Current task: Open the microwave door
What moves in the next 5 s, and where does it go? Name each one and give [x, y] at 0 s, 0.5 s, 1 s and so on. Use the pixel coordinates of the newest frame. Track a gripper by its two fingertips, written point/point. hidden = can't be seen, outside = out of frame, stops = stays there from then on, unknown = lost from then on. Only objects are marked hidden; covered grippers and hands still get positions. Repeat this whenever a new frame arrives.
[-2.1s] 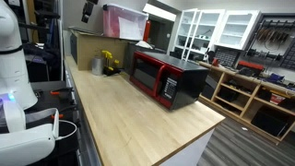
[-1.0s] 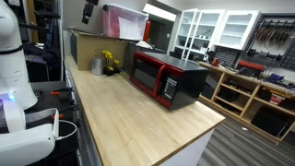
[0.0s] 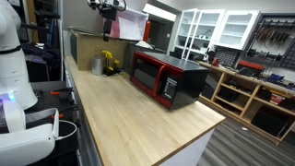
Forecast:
red and black microwave door: [147, 74] [147, 74] [147, 74] [147, 74] [147, 74] [147, 74] [147, 74] [147, 74] [146, 74] [145, 74] [140, 75]
gripper: [107, 42]/[106, 41] [124, 55]/[121, 53] [143, 66]/[137, 65] [153, 69]/[145, 69] [155, 74]/[147, 73] [162, 76]/[154, 75] [165, 77]/[156, 74] [163, 77]/[158, 75] [160, 77]/[157, 76] [160, 77]/[157, 76] [145, 76]/[143, 75]

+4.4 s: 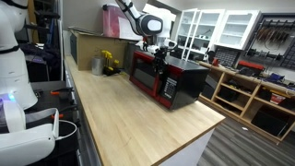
red and black microwave door: [146, 74] [141, 75] [137, 76] [132, 77] [133, 77] [133, 77] [133, 77] [133, 77] [133, 77] [127, 75] [121, 73]
gripper: [160, 77]/[157, 76] [149, 77]/[147, 75] [118, 77]/[115, 74] [108, 58]/[102, 56] [122, 41]/[115, 40] [144, 50]/[138, 49] [155, 61]/[150, 58] [151, 67]/[147, 63] [144, 66]/[141, 62] [140, 67]/[137, 63] [128, 66]/[128, 63]

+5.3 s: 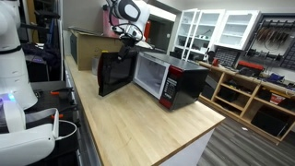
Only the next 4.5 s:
red and black microwave door: [118, 71] [113, 68] [110, 65] stops
gripper: [119, 63]/[122, 62] [107, 60]/[113, 60] [98, 58]/[107, 59] [95, 52]/[105, 54] [96, 41]/[105, 47] [112, 39]/[113, 46] [134, 37]/[128, 40] [133, 37]/[126, 36] [132, 33]/[125, 31] [127, 32]/[120, 31]

